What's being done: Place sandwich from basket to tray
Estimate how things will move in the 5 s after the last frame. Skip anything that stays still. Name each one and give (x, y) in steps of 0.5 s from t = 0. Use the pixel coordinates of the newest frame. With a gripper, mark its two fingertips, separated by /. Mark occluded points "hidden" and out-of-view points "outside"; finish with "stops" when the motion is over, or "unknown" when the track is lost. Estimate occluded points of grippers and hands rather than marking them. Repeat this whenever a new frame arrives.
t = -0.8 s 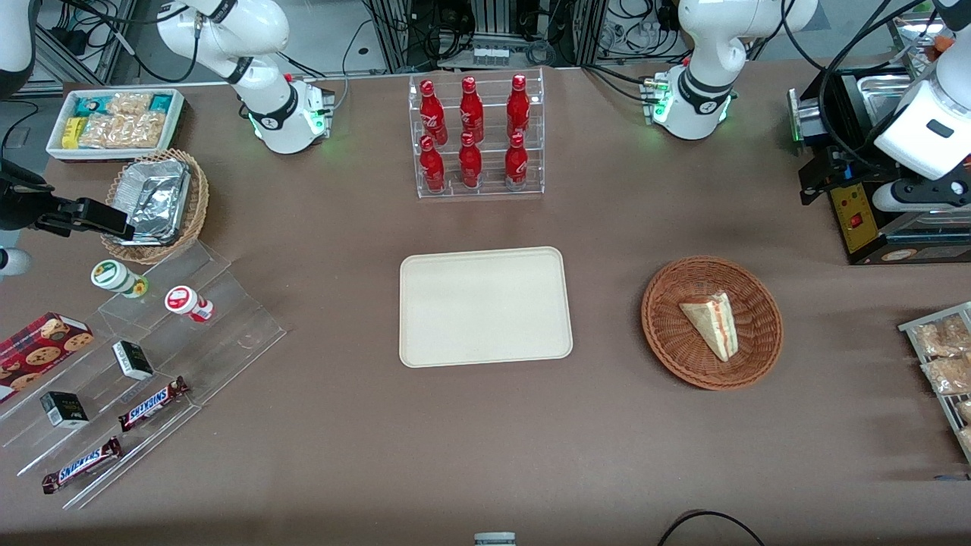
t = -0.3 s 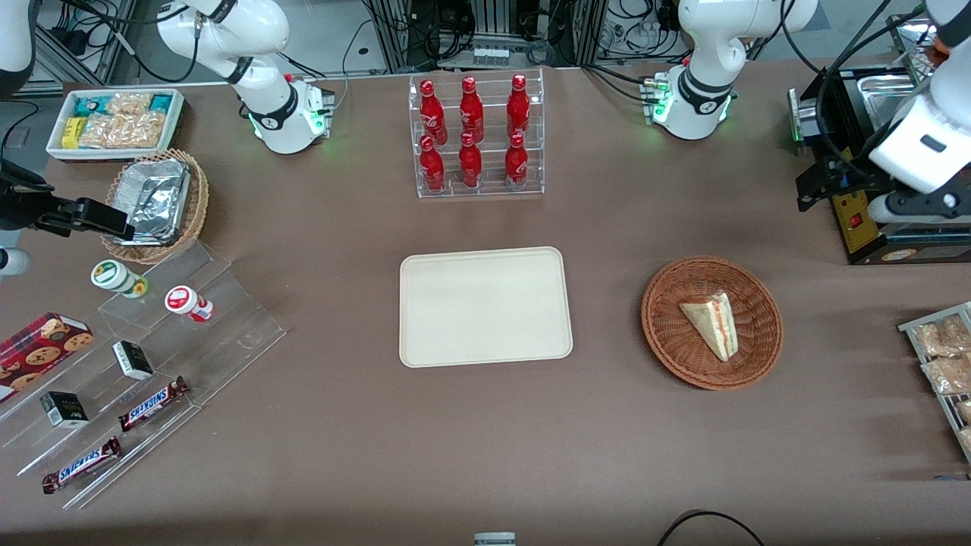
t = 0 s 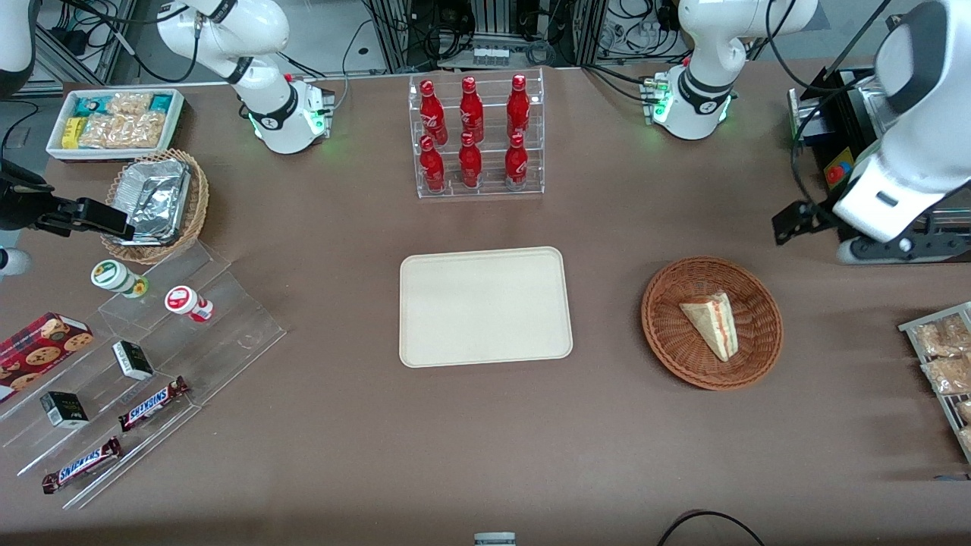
triangular sandwich: (712, 323) (712, 323) (712, 323) (712, 323) (712, 323) (712, 324) (713, 325) (693, 319) (595, 306) (520, 297) (487, 294)
gripper: (779, 240)/(837, 236) (746, 287)/(789, 269) (707, 304)/(745, 286) (700, 311)/(737, 294) (700, 317)/(736, 299) (698, 316)/(727, 301) (710, 312)/(721, 307) (695, 300)/(702, 298) (587, 279)/(594, 277) (507, 267)/(514, 267) (482, 274)/(488, 274)

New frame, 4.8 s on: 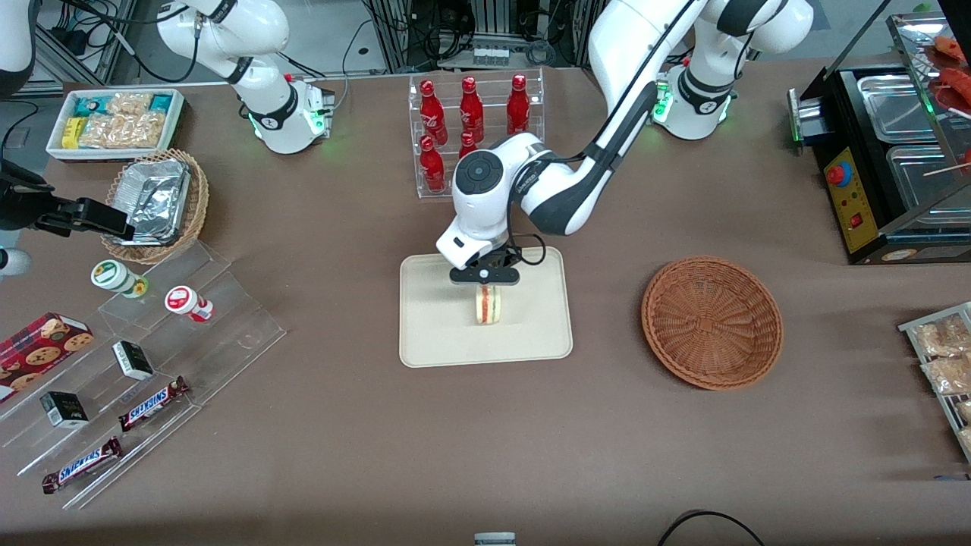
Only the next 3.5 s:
gripper: (486, 273)/(493, 273) (483, 277)/(490, 277) (485, 279)/(492, 278) (470, 281)/(500, 279) (487, 270)/(534, 262) (586, 253)/(640, 238) (694, 223)/(755, 216) (772, 202)/(838, 201)

